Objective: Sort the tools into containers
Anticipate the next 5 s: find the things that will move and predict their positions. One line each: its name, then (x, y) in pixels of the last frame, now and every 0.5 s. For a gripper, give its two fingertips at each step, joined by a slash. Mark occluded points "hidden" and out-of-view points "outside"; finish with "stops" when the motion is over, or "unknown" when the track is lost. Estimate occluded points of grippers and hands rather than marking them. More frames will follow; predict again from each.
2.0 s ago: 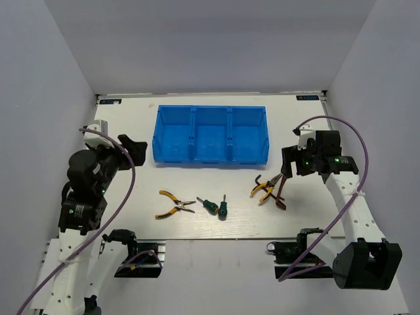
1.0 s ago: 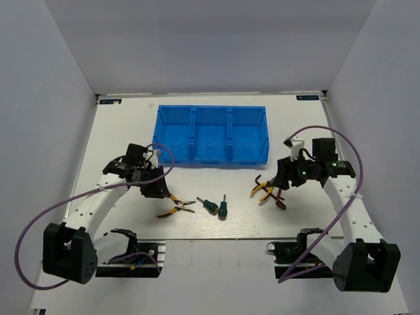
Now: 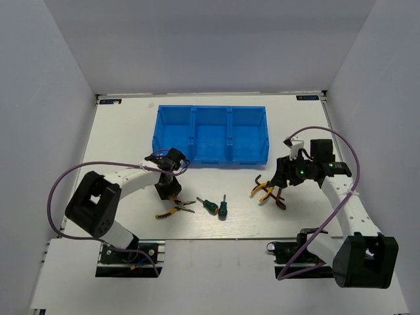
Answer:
yellow-handled long-nose pliers: (174, 205) (174, 204) (175, 139) (171, 121) (170, 134) stops
yellow-handled pliers: (266, 188) (266, 188) (266, 188) (266, 188) (266, 188) (266, 188) (266, 188) (265, 189) (264, 179) (238, 157) (185, 130)
robot's left gripper: (168, 198)/(175, 195) (174, 195)/(174, 195) (178, 113)/(178, 113) (165, 109)/(165, 109) (165, 116)/(174, 116) (173, 136)/(176, 136) (173, 166)/(184, 166) (176, 168)/(187, 168) (176, 168)/(187, 168) (167, 143)/(179, 142) (148, 143)/(160, 140)
robot's right gripper: (272, 181)/(283, 177) (272, 180)/(283, 176) (278, 179)/(279, 179) (277, 180)/(284, 178) (275, 183)/(284, 179) (282, 182)/(285, 181) (271, 189)/(279, 189) (267, 190)/(275, 190) (271, 186)/(272, 186) (244, 162)/(245, 161) (184, 130)/(185, 129)

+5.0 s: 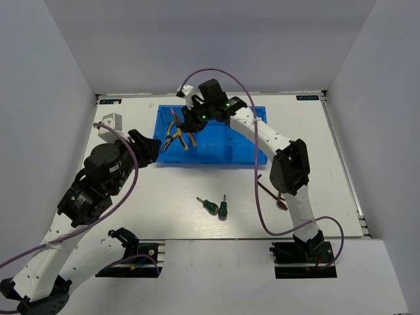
yellow-handled pliers: (183, 129) (177, 132) (179, 137) stops
robot's left gripper: (148, 143)/(160, 140) (145, 149)/(157, 145) (152, 157)/(161, 155) (189, 187)/(190, 187) (210, 201)/(222, 200) (210, 205)/(223, 200) (210, 208)/(222, 202) (204, 208)/(216, 202) (204, 195)/(218, 187) stops
robot's right gripper: (184, 130)/(184, 129) (177, 133)/(179, 132) (175, 126)/(180, 122) (226, 153)/(232, 146) (252, 199)/(260, 188) (258, 197)/(268, 187) (263, 193)/(275, 184) (263, 193)/(274, 185) (260, 195)/(270, 187) (261, 198)/(271, 190) (261, 199)/(271, 191)

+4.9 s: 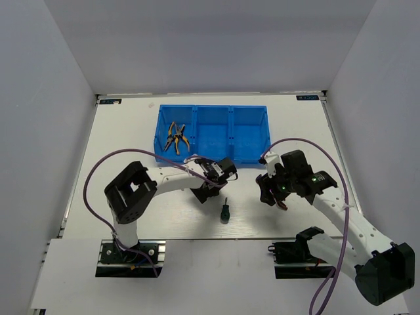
green stubby screwdriver with orange cap: hidden (215, 196) (212, 200) (217, 157) (215, 140) (205, 139) (201, 140) stops
green stubby screwdriver: (225, 211) (225, 211) (225, 211) (225, 211) (225, 211) (225, 211) (225, 211) (224, 212) (229, 203) (212, 141) (217, 141)
robot's left gripper: (205, 197)/(218, 186) (208, 194)/(212, 191) (204, 199)/(208, 196) (211, 154)/(216, 151) (210, 124)/(214, 122) (204, 124)/(216, 121) (164, 136)/(184, 132) (155, 171)/(174, 168) (160, 173)/(178, 171) (176, 182)/(186, 181) (180, 182)/(193, 181)
robot's right gripper: (261, 199)/(271, 191) (261, 199)/(271, 191) (262, 200)/(272, 192) (262, 201)/(267, 195) (253, 205)/(260, 199) (235, 206)/(242, 201) (224, 217)/(235, 211) (216, 212)/(223, 208) (223, 204)/(227, 200) (203, 128)/(207, 124) (210, 134)/(219, 128)

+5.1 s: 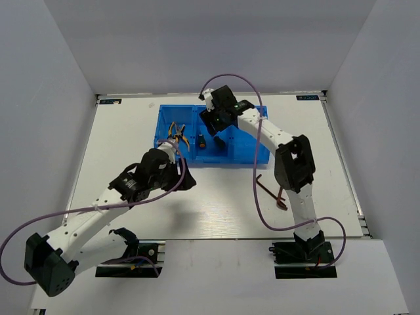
large brown hex key: (282, 190) (282, 190) (282, 190) (282, 190) (282, 190) (281, 190) (280, 188) (279, 182) (275, 172) (261, 145) (247, 127)
robot's left gripper: (182, 182)/(195, 182) (217, 177)/(219, 178) (239, 191)/(252, 195) (240, 191)/(255, 195) (241, 192)/(255, 196) (237, 193)/(252, 197) (236, 193)/(252, 197) (235, 194)/(251, 197) (233, 192)/(248, 195) (228, 187)/(244, 189) (232, 187)/(248, 189)
robot's right gripper: (209, 132)/(219, 125) (261, 137)/(261, 137) (281, 185)/(281, 185) (279, 191)/(283, 190) (278, 195)/(282, 195) (277, 195)/(281, 195) (277, 195)/(280, 195) (278, 192)/(279, 192) (276, 182)/(278, 182) (261, 149)/(262, 149) (248, 131)/(252, 130)

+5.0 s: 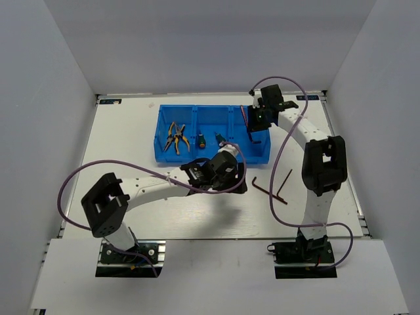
large brown hex key: (247, 126) (242, 140) stops
brown hex key: (268, 192) (268, 192) (268, 192) (268, 192) (268, 192) (268, 193) (268, 193) (265, 190) (258, 150) (249, 128) (249, 136)
robot's left gripper: (230, 187)/(246, 189) (252, 190)/(261, 189) (262, 190)/(270, 187) (232, 198)/(236, 196) (197, 204)/(213, 198) (195, 200)/(211, 195) (194, 199)/(210, 193) (193, 199)/(209, 193) (193, 199)/(209, 193) (198, 195)/(216, 191) (219, 193)/(220, 193)
robot's right gripper: (248, 131)/(252, 130) (255, 133)/(261, 132) (286, 168)/(291, 168) (270, 201)/(276, 197) (268, 197)/(274, 192) (266, 196)/(271, 190) (267, 196)/(268, 195) (265, 194)/(265, 194) (257, 156)/(258, 155) (247, 129)/(251, 128) (269, 143)/(269, 143)

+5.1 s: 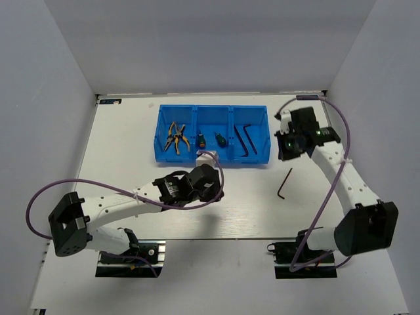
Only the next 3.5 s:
thin brown hex key: (284, 184) (284, 184) (284, 184) (284, 178) (280, 157) (247, 121) (247, 132) (249, 144)
robot's left gripper: (218, 193)/(223, 193) (206, 195)/(223, 196) (202, 197)/(219, 198) (199, 198)/(216, 199) (198, 198)/(216, 198) (200, 193)/(218, 193) (195, 193)/(213, 192) (189, 191)/(209, 189)
robot's right gripper: (279, 158)/(279, 158) (277, 182)/(285, 182) (280, 186)/(286, 187) (282, 186)/(282, 186) (282, 161)/(282, 161) (244, 122)/(244, 122) (244, 137)/(252, 135) (248, 141)/(263, 136)

